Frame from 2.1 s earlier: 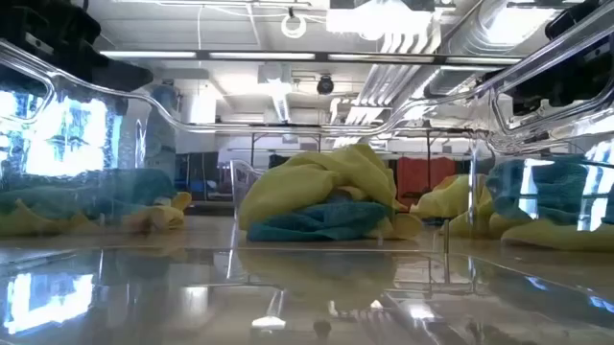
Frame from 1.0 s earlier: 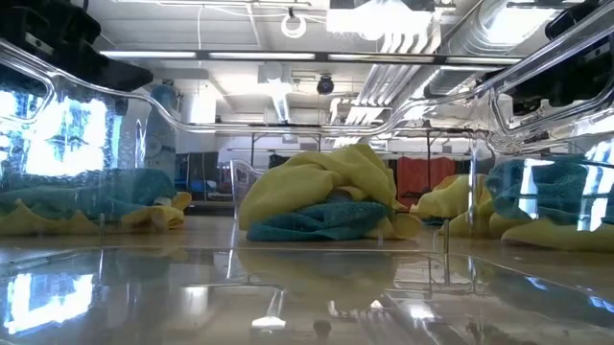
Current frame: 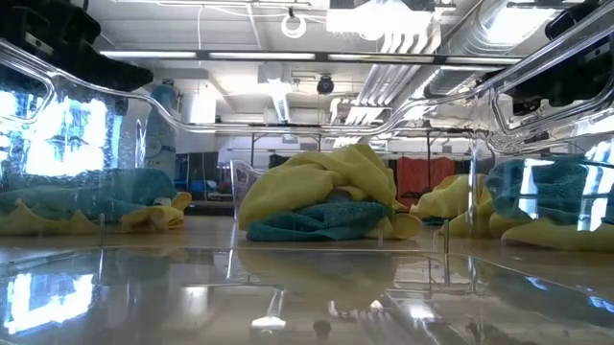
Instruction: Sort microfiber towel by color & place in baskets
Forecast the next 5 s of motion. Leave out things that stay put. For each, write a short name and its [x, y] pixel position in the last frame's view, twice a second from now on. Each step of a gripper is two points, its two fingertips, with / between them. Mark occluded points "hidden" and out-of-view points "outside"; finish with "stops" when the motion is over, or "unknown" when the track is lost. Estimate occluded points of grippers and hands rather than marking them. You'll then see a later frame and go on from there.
yellow microfiber towel: [319, 184] [319, 184] [319, 184] [319, 184] [319, 184] [319, 184] [319, 184] [319, 184] [323, 190] [318, 157] [310, 114]
right gripper: [483, 78]/[487, 82] [483, 78]/[487, 82] [483, 78]/[487, 82] [482, 78]/[487, 82] [468, 70]/[473, 75] [425, 53]/[431, 58] [376, 81]/[382, 82] [326, 120]/[334, 118] [333, 175]/[340, 172] [336, 139]/[343, 137] [333, 79]/[340, 78]

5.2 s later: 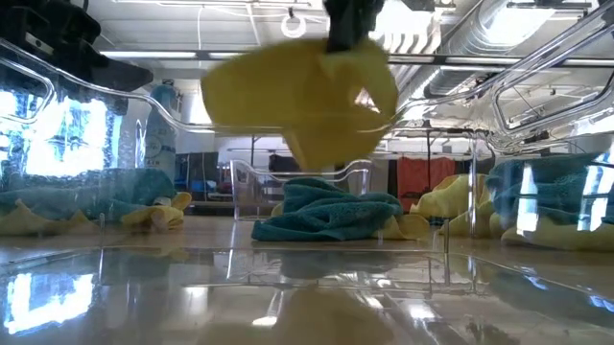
yellow microfiber towel: [307, 97] [332, 35] [328, 30] [300, 117] [278, 191] [277, 209] [275, 210] [274, 206] stops
right gripper: [332, 56]/[340, 55] outside outside outside [276, 189]/[291, 186] [243, 222]/[258, 216] [256, 183]/[269, 179] [281, 126]/[292, 125] [312, 92]/[320, 93] [352, 95]/[359, 97] [391, 107]/[398, 109]

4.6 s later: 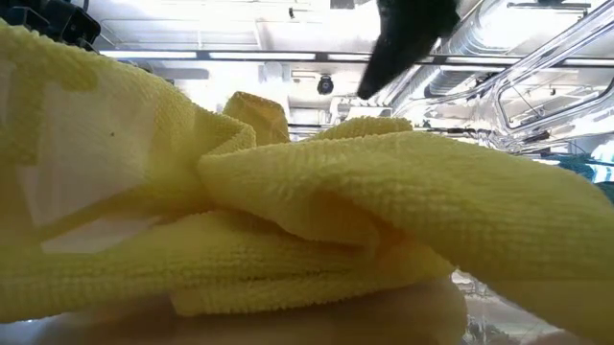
teal microfiber towel: hidden hidden hidden hidden hidden hidden hidden hidden [226, 82] [283, 92] [302, 153]
left gripper: [153, 75]/[147, 80] [153, 75]/[147, 80] [155, 67]/[150, 72] [144, 86]/[132, 90] [134, 135]/[110, 138] [131, 164]/[107, 166] [128, 173]/[112, 175] [125, 182]/[117, 184] [217, 54]/[212, 57] [287, 36]/[283, 39] [306, 106]/[301, 108]
right gripper: [360, 96]/[366, 98] [399, 109]/[406, 112] [402, 117]/[409, 121] [402, 131]/[411, 135] [409, 139]/[418, 144] [414, 139]/[422, 144] [413, 138]/[421, 142] [413, 136]/[420, 141] [414, 137]/[422, 142] [421, 137]/[428, 142] [444, 150]/[451, 155]

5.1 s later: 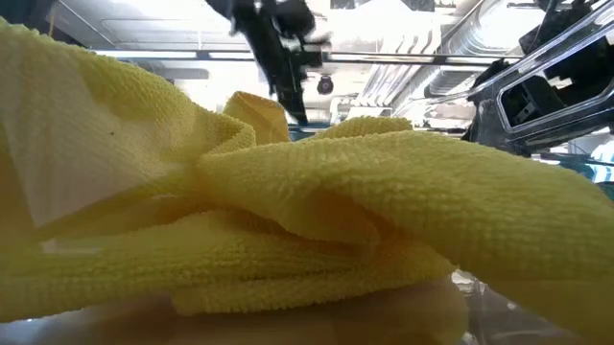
teal microfiber towel: [551, 189] [551, 189] [551, 189] [551, 189] [551, 189] [551, 189] [551, 189] [551, 189] [551, 189] [551, 189] [538, 176]
left gripper: [307, 124]/[302, 126] [300, 169]/[293, 171] [302, 172]/[291, 175] [295, 149]/[281, 151] [258, 131]/[242, 133] [189, 122]/[172, 124] [136, 111]/[117, 113] [146, 94]/[129, 98] [153, 86]/[136, 91] stops
right gripper: [449, 153]/[457, 158] [449, 153]/[457, 158] [449, 153]/[457, 158] [449, 153]/[457, 158] [448, 153]/[456, 158] [447, 154]/[455, 159] [436, 153]/[446, 157] [423, 143]/[437, 146] [523, 141]/[538, 138] [552, 182]/[573, 182] [550, 179]/[561, 179]

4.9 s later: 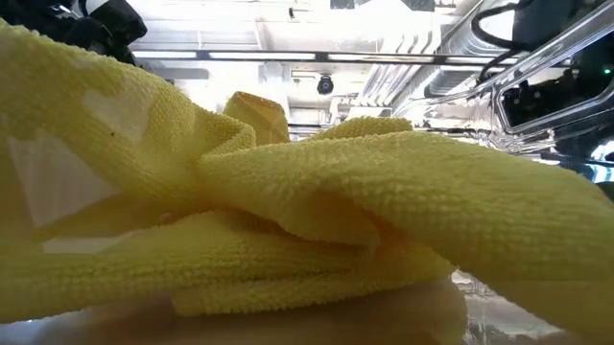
teal microfiber towel: [554, 192] [478, 111] [397, 66] [342, 70] hidden hidden hidden hidden hidden hidden hidden
left gripper: [153, 86]/[136, 91] [155, 84]/[139, 89] [156, 82]/[140, 88] [157, 82]/[141, 88] [158, 82]/[142, 88] [158, 82]/[142, 88] [158, 82]/[142, 88] [154, 84]/[138, 90] [151, 91]/[133, 96] [139, 114]/[115, 118] [88, 147]/[58, 151]
right gripper: [566, 203]/[578, 203] [487, 81]/[496, 82] [402, 15]/[409, 17] [340, 62]/[346, 64] [327, 154]/[334, 156] [324, 180]/[335, 182] [326, 156]/[339, 159] [380, 122]/[392, 125] [426, 136]/[439, 139] [460, 145]/[473, 149] [467, 137]/[479, 142]

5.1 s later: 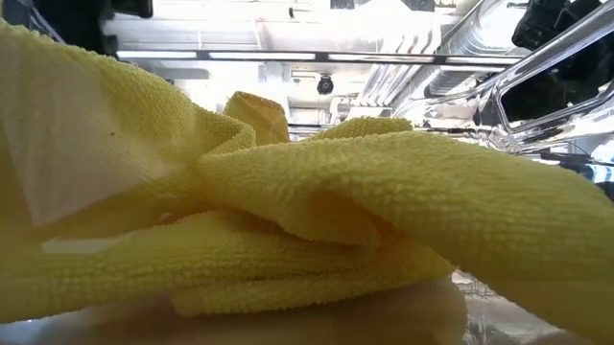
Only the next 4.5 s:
teal microfiber towel: hidden hidden hidden hidden [69, 46] [162, 89] [255, 131] hidden hidden hidden
left gripper: [77, 153]/[46, 157] [38, 192]/[8, 196] [27, 203]/[15, 205] [17, 163]/[10, 165] [59, 4]/[52, 6] [154, 47]/[148, 49] [249, 89]/[244, 92] [287, 123]/[280, 126] [287, 150]/[277, 153] [288, 177]/[274, 180]

